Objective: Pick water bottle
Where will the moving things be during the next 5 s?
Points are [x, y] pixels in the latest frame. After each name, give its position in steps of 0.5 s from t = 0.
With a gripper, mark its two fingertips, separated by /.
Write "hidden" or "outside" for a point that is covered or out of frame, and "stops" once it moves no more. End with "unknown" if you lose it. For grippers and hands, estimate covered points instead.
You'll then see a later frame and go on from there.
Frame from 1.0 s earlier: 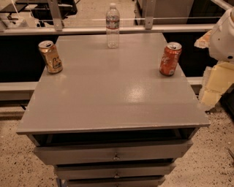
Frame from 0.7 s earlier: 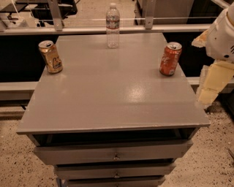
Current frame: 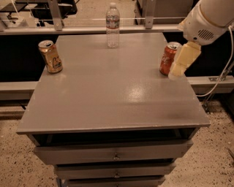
robot gripper with yellow fingers: [173, 77]/[178, 27] [156, 53]/[171, 16] [147, 45]/[165, 12] [142, 43]/[160, 13] [130, 39]/[147, 12] [117, 33]/[134, 12] [108, 31]/[127, 13] [100, 29]/[121, 13] [96, 28]/[115, 13] [99, 25]/[111, 15] [102, 22]/[107, 16]

